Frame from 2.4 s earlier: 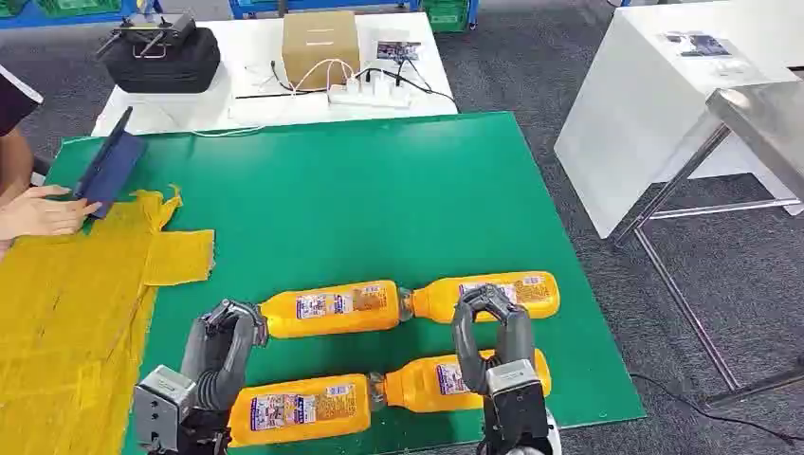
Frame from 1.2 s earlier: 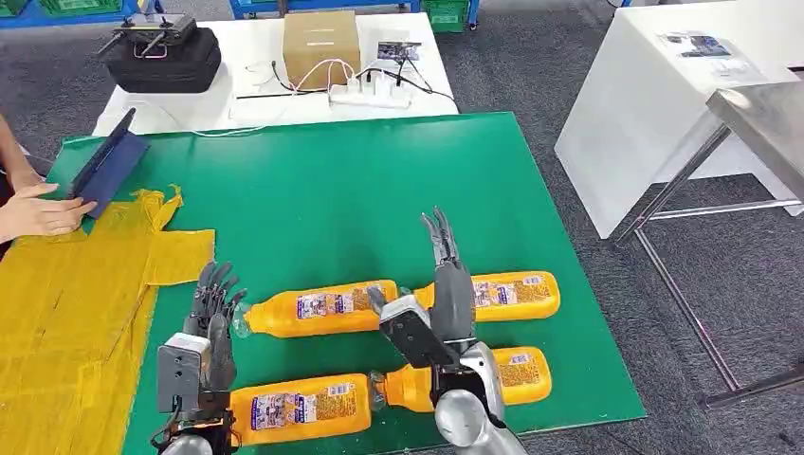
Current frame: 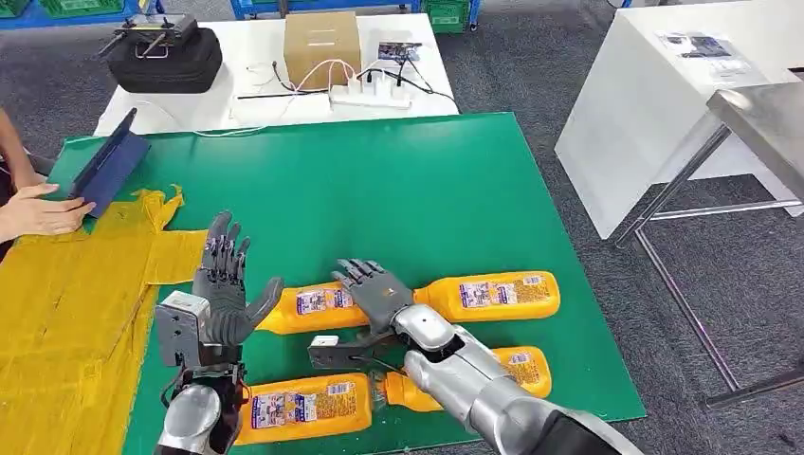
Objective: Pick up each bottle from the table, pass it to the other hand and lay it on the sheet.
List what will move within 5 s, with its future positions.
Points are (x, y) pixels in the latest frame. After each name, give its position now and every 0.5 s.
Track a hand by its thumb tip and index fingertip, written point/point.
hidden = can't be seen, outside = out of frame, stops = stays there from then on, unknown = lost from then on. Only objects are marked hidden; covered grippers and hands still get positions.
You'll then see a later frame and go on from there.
orange detergent bottle: (322, 308) (325, 274) (339, 241) (321, 239) (275, 259) (251, 270) (238, 270) (179, 268) (121, 265) (85, 285) (89, 292)
orange detergent bottle: (280, 411) (280, 411) (280, 411) (280, 411) (280, 411) (280, 411) (280, 411) (280, 411) (280, 411) (278, 411) (297, 373)
orange detergent bottle: (464, 381) (464, 381) (464, 381) (464, 381) (464, 381) (464, 381) (464, 381) (464, 381) (464, 381) (464, 381) (480, 371)
left robot hand: (278, 280)/(247, 240) (284, 282)/(253, 241) (288, 291)/(257, 247) (299, 298)/(266, 248) (313, 298)/(286, 237) (312, 294)/(299, 246) (295, 292)/(284, 248) (220, 287)/(207, 241) (145, 282)/(131, 235) (111, 294)/(97, 250) (111, 305)/(84, 250)
right robot hand: (342, 339)/(333, 273) (363, 305)/(360, 249) (379, 284)/(387, 229) (357, 295)/(372, 232) (320, 321)/(331, 248) (302, 328)/(301, 250) (299, 338)/(296, 260) (297, 382)/(280, 305) (295, 425)/(263, 349) (308, 449)/(260, 381) (337, 402)/(295, 341)
person's left hand: (41, 182)/(38, 192) (39, 175)/(42, 184) (23, 178)/(22, 187) outside outside outside outside outside outside outside outside

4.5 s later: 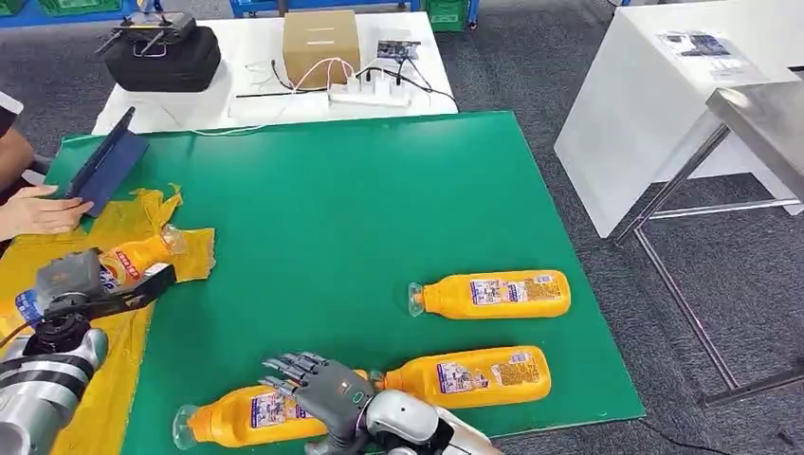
orange detergent bottle: (85, 285) (89, 292) (108, 288) (143, 279) (153, 280) stops
orange detergent bottle: (278, 411) (297, 373) (299, 358) (298, 354) (304, 327) (310, 318) (316, 309) (322, 290) (328, 268) (304, 277) (296, 287)
orange detergent bottle: (464, 381) (480, 371) (482, 372) (480, 371) (479, 368) (481, 373) stops
left robot hand: (111, 294)/(97, 250) (111, 305)/(84, 250) (126, 305)/(103, 253) (182, 265)/(141, 241) (239, 255)/(236, 184) (179, 251)/(183, 194) (120, 247)/(130, 205) (169, 263)/(166, 221) (275, 306)/(261, 247) (311, 327)/(286, 265) (318, 330)/(295, 262)
right robot hand: (308, 449)/(260, 381) (337, 402)/(295, 341) (345, 381)/(320, 314) (348, 366)/(322, 300) (356, 339)/(342, 292) (362, 341)/(349, 290) (369, 342)/(356, 288) (361, 339)/(363, 280) (349, 328)/(369, 265) (335, 339)/(349, 275) (326, 349)/(338, 285)
person's right hand: (57, 187)/(92, 204) (62, 187)/(97, 204) (64, 187)/(98, 202) (63, 189)/(97, 204) (63, 190)/(97, 205) (63, 189)/(97, 204) (64, 189)/(97, 204) (62, 189)/(95, 204) (62, 189)/(94, 204) (62, 189)/(94, 204) (67, 203)/(91, 218)

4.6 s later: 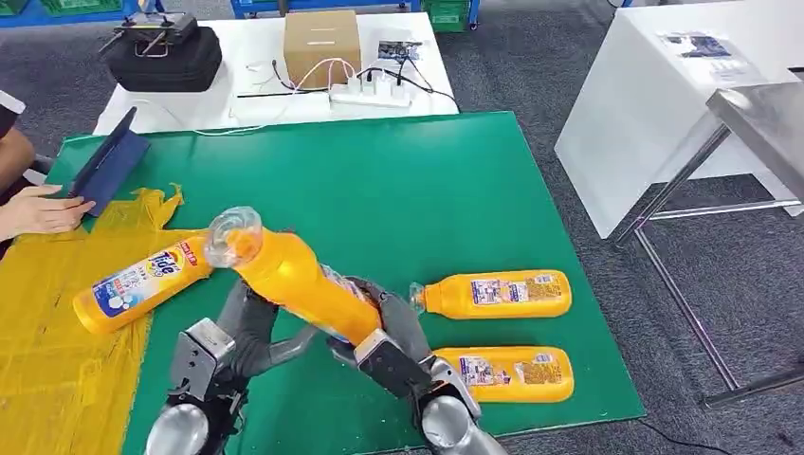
orange detergent bottle: (153, 280) (153, 280) (153, 280) (155, 275) (95, 169) (128, 117) (202, 97) stops
orange detergent bottle: (298, 280) (295, 288) (293, 296) (295, 297) (255, 260) (171, 256) (136, 289) (143, 271) (144, 268) (146, 264) (169, 202)
pale pink phone: hidden hidden (79, 114) (87, 119) (111, 122) hidden hidden hidden hidden (117, 123) (117, 123)
left robot hand: (315, 331)/(289, 268) (318, 329)/(297, 260) (321, 328)/(305, 253) (329, 326)/(302, 256) (279, 292)/(262, 218) (209, 274)/(207, 216) (176, 299)/(173, 248) (195, 294)/(187, 230) (217, 277)/(205, 207) (239, 259)/(224, 184) (258, 260)/(225, 177)
right robot hand: (332, 342)/(343, 278) (324, 351)/(337, 286) (317, 360)/(330, 295) (308, 366)/(333, 279) (342, 348)/(380, 251) (387, 318)/(441, 225) (417, 299)/(452, 221) (484, 277)/(485, 210) (502, 277)/(497, 217) (521, 278)/(510, 224) (524, 303)/(511, 252)
person's right hand: (62, 189)/(94, 204) (68, 206)/(90, 221) (74, 224)/(85, 239) (109, 255)/(126, 285) (70, 181)/(138, 198) (148, 112)/(165, 133) (216, 97)/(226, 116) (216, 104)/(232, 114) (187, 170)/(194, 189) (158, 236)/(156, 263) (178, 189)/(187, 211)
person's left hand: outside outside (53, 116)/(78, 103) (65, 115)/(88, 108) outside (38, 146)/(55, 133) outside outside outside outside outside

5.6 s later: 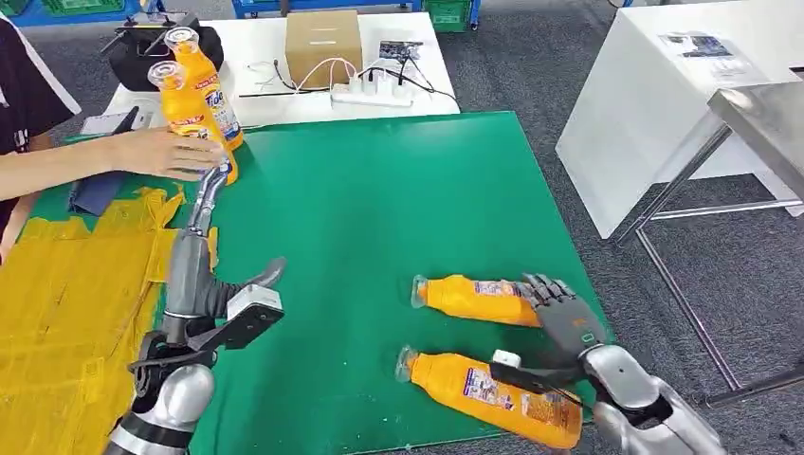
orange detergent bottle: (495, 300) (486, 284) (484, 263) (474, 224) (424, 233) (347, 269) (316, 281) (308, 282) (271, 299) (246, 277) (221, 255)
left robot hand: (281, 261)/(227, 170) (304, 269)/(249, 177) (317, 270)/(263, 180) (328, 308)/(288, 225) (325, 323)/(301, 242) (326, 327)/(302, 238) (337, 333)/(304, 237) (344, 338)/(310, 239) (339, 343)/(322, 240) (307, 314)/(279, 233) (275, 284)/(237, 226)
right robot hand: (528, 334)/(513, 285) (505, 308)/(505, 240) (496, 282)/(510, 243) (469, 262)/(509, 225) (408, 285)/(464, 247) (348, 331)/(388, 279) (330, 345)/(358, 284) (327, 344)/(352, 279) (314, 353)/(324, 275) (318, 353)/(336, 270) (322, 353)/(348, 264)
person's right hand: (201, 133)/(224, 150) (65, 127)/(73, 136) (83, 126)/(90, 134) (81, 124)/(90, 132) (86, 122)/(94, 129) (89, 123)/(95, 130) stops

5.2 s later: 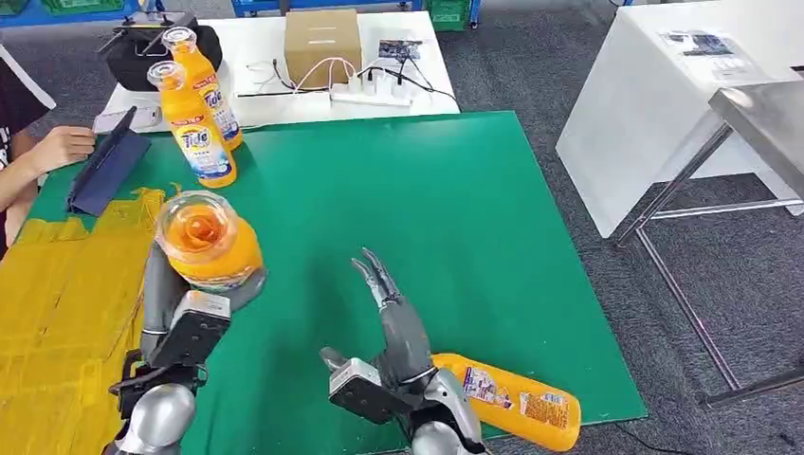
orange detergent bottle: (211, 246) (187, 273) (163, 299) (170, 285) (176, 266) stops
orange detergent bottle: (491, 398) (491, 398) (491, 398) (491, 398) (491, 398) (491, 397) (490, 397) (493, 391) (500, 377) (506, 363) (515, 354)
left robot hand: (263, 273)/(220, 224) (226, 295)/(198, 245) (188, 317)/(177, 266) (193, 305)/(186, 253) (207, 299)/(206, 234) (222, 287)/(197, 220) (236, 274)/(188, 206) (246, 269)/(179, 200) (247, 273)/(175, 204) stops
right robot hand: (324, 353)/(353, 261) (340, 350)/(368, 259) (356, 347)/(383, 256) (352, 346)/(374, 256) (347, 398)/(337, 309) (389, 408)/(374, 324) (432, 418)/(411, 339) (464, 418)/(441, 342) (478, 404)/(461, 328) (490, 392)/(479, 316) (505, 386)/(499, 307)
person's right hand: (89, 129)/(95, 137) (89, 129)/(95, 137) (89, 129)/(95, 137) (89, 129)/(95, 137) (90, 128)/(98, 137) (90, 129)/(97, 137) (89, 129)/(96, 137) (89, 129)/(95, 137) (90, 129)/(96, 137) (100, 151)/(106, 164) (126, 205)/(131, 230)

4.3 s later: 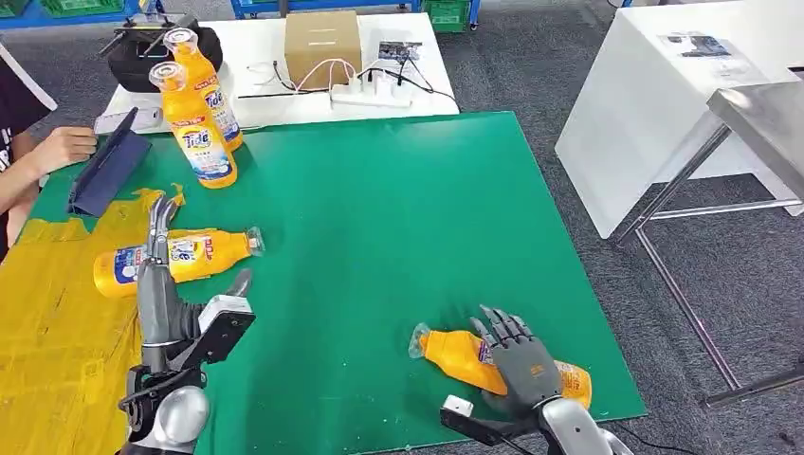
orange detergent bottle: (176, 260) (176, 260) (175, 247) (172, 216) (169, 184) (172, 163) (182, 160) stops
orange detergent bottle: (502, 367) (511, 358) (507, 345) (483, 328) (459, 312) (441, 285) (424, 255) (376, 265) (329, 275) (290, 275) (265, 260)
left robot hand: (246, 273)/(175, 204) (247, 274)/(174, 205) (253, 278)/(183, 210) (267, 288)/(209, 221) (282, 298)/(234, 231) (299, 310)/(262, 240) (317, 320)/(290, 246) (325, 316)/(300, 242) (333, 312)/(309, 238) (329, 301)/(302, 235) (308, 280)/(270, 233)
right robot hand: (484, 395)/(471, 319) (499, 388)/(491, 311) (501, 379)/(498, 302) (485, 364)/(487, 292) (469, 348)/(476, 282) (445, 324)/(468, 270) (408, 295)/(456, 258) (374, 308)/(410, 263) (341, 322)/(364, 267) (317, 332)/(339, 261) (309, 338)/(343, 241)
person's right hand: (90, 129)/(97, 137) (116, 184)/(121, 204) (138, 212)/(146, 238) (155, 203)/(171, 223) (172, 193)/(197, 208) (145, 197)/(173, 207) (70, 215)/(95, 224) outside outside outside outside

